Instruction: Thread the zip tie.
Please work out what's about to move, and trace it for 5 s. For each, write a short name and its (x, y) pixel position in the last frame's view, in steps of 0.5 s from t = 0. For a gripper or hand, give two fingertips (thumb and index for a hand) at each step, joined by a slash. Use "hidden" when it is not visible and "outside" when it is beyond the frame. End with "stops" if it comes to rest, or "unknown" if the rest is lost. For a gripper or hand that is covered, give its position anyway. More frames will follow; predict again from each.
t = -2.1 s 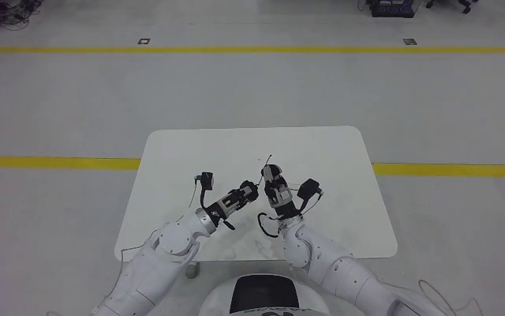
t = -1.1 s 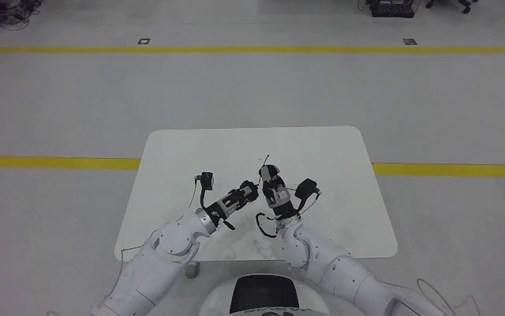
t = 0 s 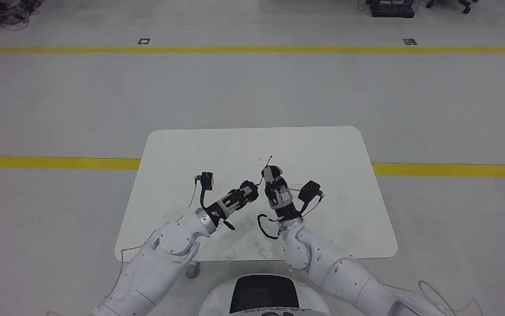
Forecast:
black zip tie: (265, 170) (265, 170) (265, 170) (264, 170) (263, 171) (262, 172) (264, 172) (267, 171) (272, 173) (275, 176) (275, 179)
robot's left gripper: (255, 186)/(255, 185) (255, 186)/(255, 185) (255, 186)/(255, 185) (255, 186)/(255, 185) (255, 186)/(255, 185) (255, 186)/(255, 185) (255, 186)/(255, 185) (255, 186)/(255, 185) (254, 185)/(254, 185) (256, 194)/(256, 194) (259, 199)/(259, 199)
robot's right gripper: (266, 166)/(266, 165) (266, 165)/(266, 165) (265, 166)/(266, 166) (265, 166)/(265, 166) (263, 166)/(263, 166) (262, 167)/(262, 167) (264, 167)/(264, 167) (269, 167)/(269, 167) (269, 167)/(269, 167) (284, 177)/(284, 177) (285, 177)/(285, 177)

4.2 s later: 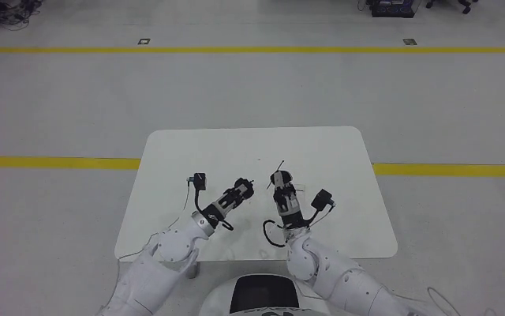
black zip tie: (242, 187) (245, 193) (249, 198) (252, 204) stops
robot's left gripper: (249, 182)/(249, 182) (260, 200)/(260, 200) stops
robot's right gripper: (276, 170)/(277, 170) (285, 178)/(285, 177) (283, 178)/(283, 178) (278, 179)/(278, 178) (275, 179)/(275, 179) stops

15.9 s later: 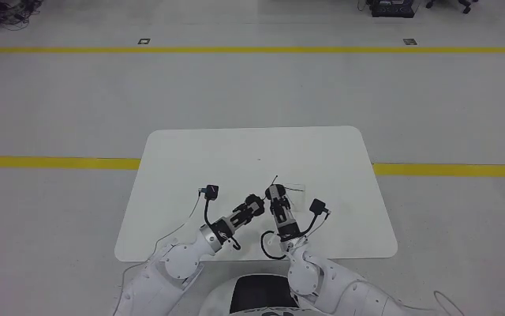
black zip tie: (269, 189) (269, 190) (270, 191) (275, 193) (272, 188) (269, 182) (267, 176) (260, 173) (260, 173) (262, 173) (265, 175)
black zip tie: (253, 204) (255, 205) (254, 204) (253, 203) (249, 198) (247, 195) (247, 192) (248, 189) (250, 189) (251, 190) (255, 192)
robot's left gripper: (261, 200)/(261, 200) (263, 202)/(264, 202) (262, 201)/(262, 201) (261, 200)/(261, 200) (255, 193)/(255, 193) (255, 190)/(255, 190) (254, 187)/(254, 187) (254, 185)/(254, 184) (255, 186)/(255, 186) (257, 187)/(257, 186) (263, 190)/(263, 190)
robot's right gripper: (271, 184)/(271, 184) (270, 184)/(271, 184) (272, 183)/(272, 183) (269, 185)/(278, 186) (268, 204)/(282, 193) (269, 210)/(292, 191) (275, 216)/(307, 189) (273, 218)/(314, 190) (275, 215)/(318, 189) stops

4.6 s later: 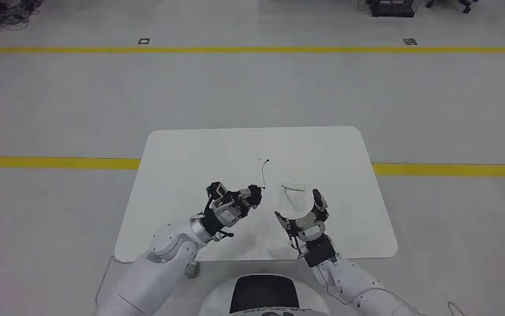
black zip tie: (263, 173) (265, 175) (268, 177) (268, 179) (268, 179) (270, 181) (271, 182) (273, 183) (272, 183) stops
black zip tie: (252, 190) (256, 193) (260, 195) (262, 196) stops
robot's left gripper: (259, 189)/(259, 189) (265, 192)/(264, 192) (267, 194)/(267, 193) (269, 195)/(269, 195) (269, 195)/(269, 194) (270, 196)/(270, 196) stops
robot's right gripper: (273, 215)/(320, 189) (272, 215)/(320, 189) (269, 218)/(318, 191) (269, 214)/(319, 187) (270, 205)/(298, 188) (269, 201)/(283, 192) (271, 199)/(280, 193) (272, 197)/(279, 192) (275, 194)/(276, 194) stops

